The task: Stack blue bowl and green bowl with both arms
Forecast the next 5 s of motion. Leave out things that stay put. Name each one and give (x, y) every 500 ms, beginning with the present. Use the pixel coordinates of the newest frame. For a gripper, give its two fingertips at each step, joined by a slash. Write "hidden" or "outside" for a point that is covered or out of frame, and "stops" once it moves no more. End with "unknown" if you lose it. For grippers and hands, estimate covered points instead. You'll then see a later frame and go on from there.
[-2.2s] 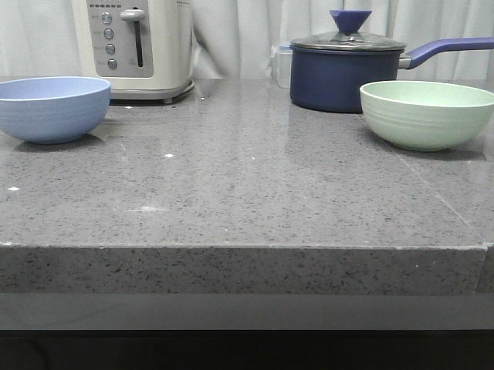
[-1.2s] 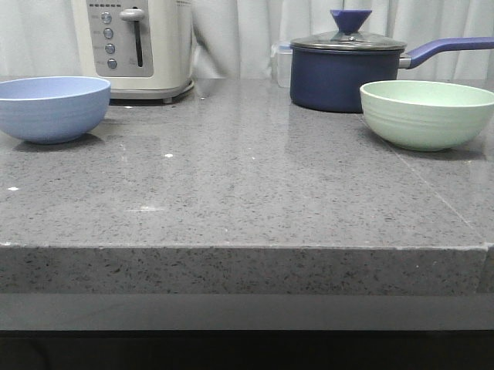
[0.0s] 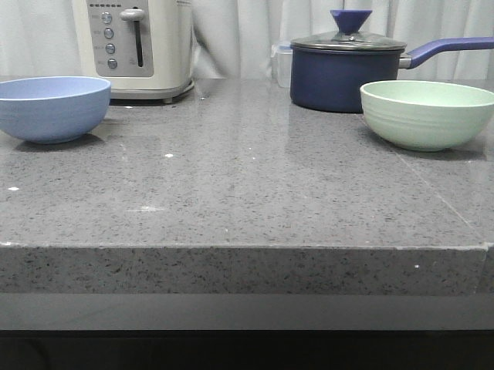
green bowl: (428, 116) (428, 116) (428, 116) (428, 116) (424, 110) (407, 86) (378, 72) (303, 97) (243, 117) stops
robot's right gripper: outside outside outside outside (461, 88)/outside (480, 93)/(483, 94) (391, 34)/(394, 35) (288, 73)/(291, 73) (280, 88)/(295, 90) (289, 0)/(318, 6) outside

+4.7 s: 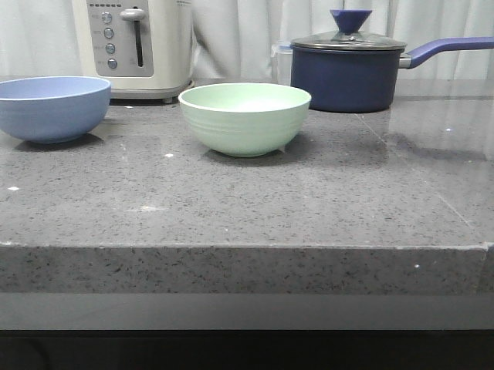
blue bowl: (49, 109) (49, 109) (49, 109) (49, 109) (49, 109) (49, 109) (49, 109) (49, 109) (48, 109) (58, 90) (137, 46)
robot's left gripper: outside outside outside outside outside outside outside outside outside/(3, 91) outside (83, 9)/(85, 9)
robot's right gripper: outside (363, 27)/(363, 27) (342, 96)/(342, 96) (327, 107)/(327, 107) (321, 105)/(321, 105) (321, 106)/(321, 106) stops

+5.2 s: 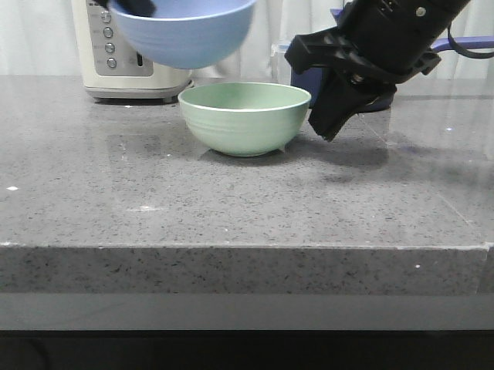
blue bowl: (182, 27) (242, 61) (244, 69) (246, 77) (246, 88) (244, 92) stops
robot's left gripper: (134, 1)/(137, 1) (191, 36)/(194, 36) (196, 27)/(198, 27) (199, 57)/(202, 57) (194, 60)/(206, 59) (171, 5)/(195, 3) outside outside outside outside outside
robot's right gripper: (320, 109)/(320, 109) (320, 109)/(320, 109) (320, 109)/(320, 109) (320, 109)/(320, 109) (320, 109)/(320, 109) (320, 109)/(320, 109) (320, 109)/(320, 109) (349, 120)/(349, 120) outside outside outside

